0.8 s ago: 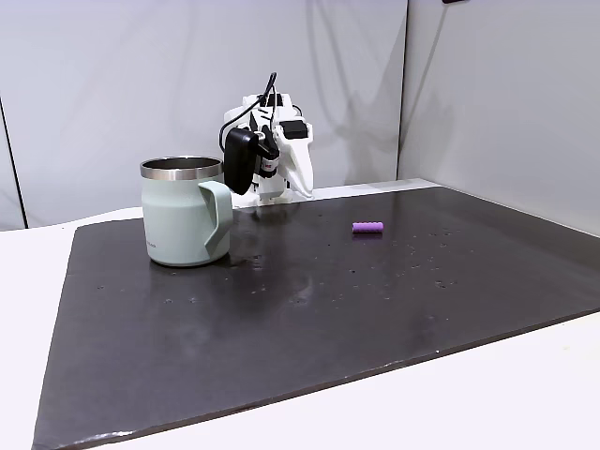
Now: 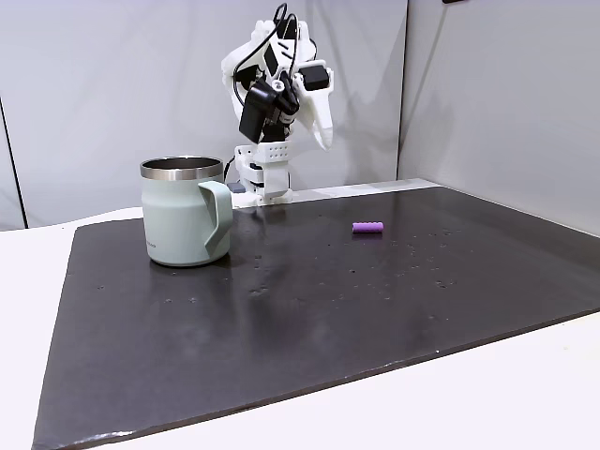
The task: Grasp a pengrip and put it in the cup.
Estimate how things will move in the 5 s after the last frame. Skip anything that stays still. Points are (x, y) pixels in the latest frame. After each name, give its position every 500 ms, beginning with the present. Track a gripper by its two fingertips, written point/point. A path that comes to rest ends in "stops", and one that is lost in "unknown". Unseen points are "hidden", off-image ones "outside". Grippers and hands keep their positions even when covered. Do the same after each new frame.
purple pen grip: (367, 227) (367, 227) (367, 227) (367, 227) (367, 228) (366, 222) (338, 166) (259, 137) (191, 115) (175, 123) hidden
white robot gripper: (328, 149)/(323, 147) (348, 176)/(343, 170) (368, 202)/(362, 193) (367, 228)/(362, 217) (371, 233)/(368, 227) (369, 226)/(367, 222) (342, 170)/(339, 166) (262, 140)/(261, 137) (194, 118)/(195, 115) (175, 120)/(179, 124) (161, 97)/(174, 130)

